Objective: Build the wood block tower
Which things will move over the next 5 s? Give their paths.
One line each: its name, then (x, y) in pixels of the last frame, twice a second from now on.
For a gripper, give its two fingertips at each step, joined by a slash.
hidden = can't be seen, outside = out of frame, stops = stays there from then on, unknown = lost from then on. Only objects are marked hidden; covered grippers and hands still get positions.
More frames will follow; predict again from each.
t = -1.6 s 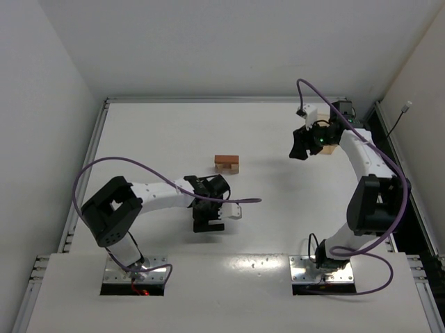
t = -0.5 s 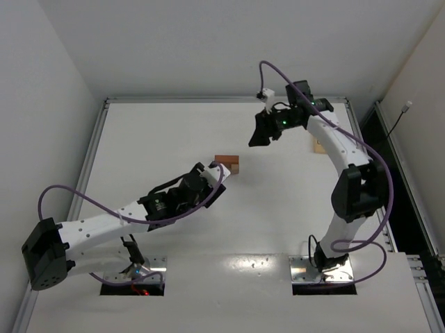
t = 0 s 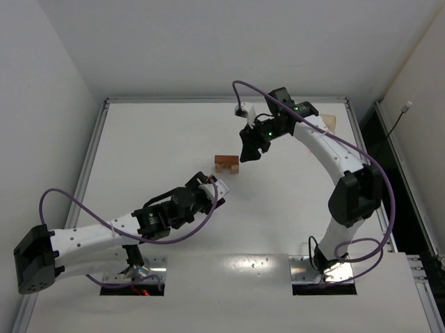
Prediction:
reddish-brown arch block: (211, 181) (216, 177) (219, 174) (218, 174) (218, 173) (218, 173) (218, 173) (218, 172) (218, 172) (226, 162) (238, 148)
robot's left gripper: (211, 181)/(220, 192) (215, 175)/(225, 187) (214, 173)/(224, 185) (214, 173)/(224, 184) (214, 173)/(224, 184) (214, 173)/(224, 185) (214, 172)/(224, 184) (215, 172)/(225, 183) (212, 165)/(230, 186) (200, 171)/(218, 192) (177, 162)/(195, 182)
robot's right gripper: (240, 160)/(244, 153) (231, 173)/(233, 165) (224, 177)/(227, 168) (220, 181)/(223, 171) (217, 180)/(219, 174) (216, 181)/(219, 173) (216, 182)/(218, 174) (217, 179)/(218, 175) (215, 182)/(216, 177) (230, 169)/(232, 165) (237, 146)/(237, 142)

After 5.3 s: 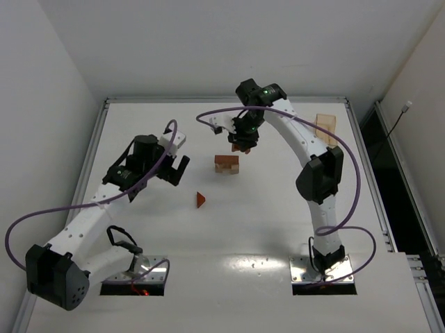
reddish-brown arch block: (241, 148) (234, 144) (231, 149) (229, 151) (227, 155) stops
robot's left gripper: (163, 158)/(184, 172) (161, 156)/(182, 166) (162, 155)/(184, 163) (164, 156)/(185, 164) (164, 157)/(185, 165) (164, 156)/(185, 165) (165, 156)/(185, 165) (165, 157)/(186, 165) (165, 157)/(186, 165) (164, 158)/(185, 166) (170, 174)/(190, 183)
robot's right gripper: (241, 149)/(240, 145) (234, 146)/(233, 141) (231, 152)/(230, 148) (229, 153)/(227, 148) (227, 157)/(226, 152) (227, 157)/(226, 153) (228, 158)/(227, 154) (228, 158)/(227, 154) (228, 161)/(226, 152) (227, 162)/(224, 146) (240, 132)/(243, 113)

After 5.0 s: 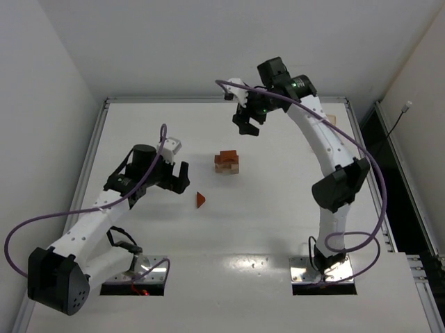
robot's left gripper: (170, 174)/(190, 183) (191, 188)/(203, 190) (199, 189)/(206, 188) (194, 195)/(202, 193) (195, 195)/(202, 194) (199, 191)/(206, 189) (197, 197)/(204, 195) (194, 201)/(202, 200) (191, 202)/(207, 199) (193, 203)/(207, 201) (195, 206)/(205, 204)
robot's right gripper: (240, 132)/(244, 113) (274, 132)/(285, 120) (275, 132)/(284, 121) (275, 131)/(284, 121) (275, 131)/(283, 122) (274, 133)/(282, 124) (274, 134)/(282, 125) stops

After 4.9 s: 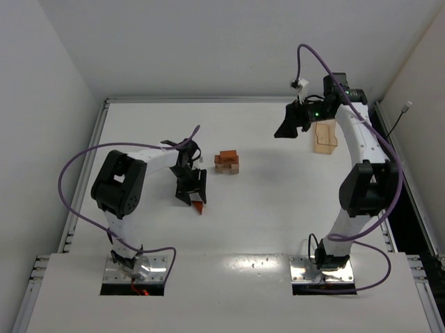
reddish-brown triangular block: (198, 206) (200, 205) (206, 185) (213, 154) (216, 142) (217, 136) (218, 133) (218, 131) (219, 132) (221, 134) (235, 138)
robot's left gripper: (194, 205)/(205, 203) (197, 203)/(204, 202) (204, 181)/(211, 180) (207, 152)/(212, 151) (212, 138)/(216, 136) (211, 136)/(216, 134) (213, 131)/(218, 129) (215, 131)/(220, 129) (214, 128)/(218, 127) (210, 129)/(220, 125) (178, 131)/(189, 127)
robot's right gripper: (275, 135)/(283, 127) (277, 136)/(284, 129) (273, 136)/(276, 130) (259, 141)/(257, 131) (235, 155)/(236, 139) (225, 143)/(228, 129) (219, 138)/(221, 127) (214, 135)/(216, 126) (215, 132)/(216, 127) (218, 135)/(219, 130) (239, 138)/(238, 132)

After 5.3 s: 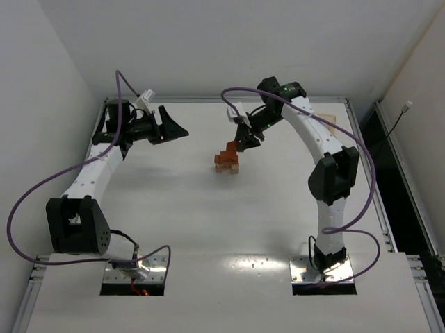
robot's right gripper: (237, 149)/(235, 144) (234, 147)/(232, 142) (232, 147)/(230, 142) (232, 150)/(230, 146) (232, 151)/(230, 146) (231, 153)/(230, 148) stops

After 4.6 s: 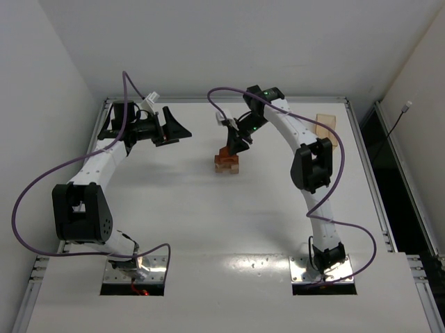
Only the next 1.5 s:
robot's left gripper: (181, 140)/(191, 135) (181, 140)/(191, 135) (180, 143)/(193, 138) (187, 148)/(204, 150)
robot's right gripper: (229, 154)/(227, 149) (230, 156)/(227, 147) (231, 158)/(227, 146) (239, 147)/(237, 124)

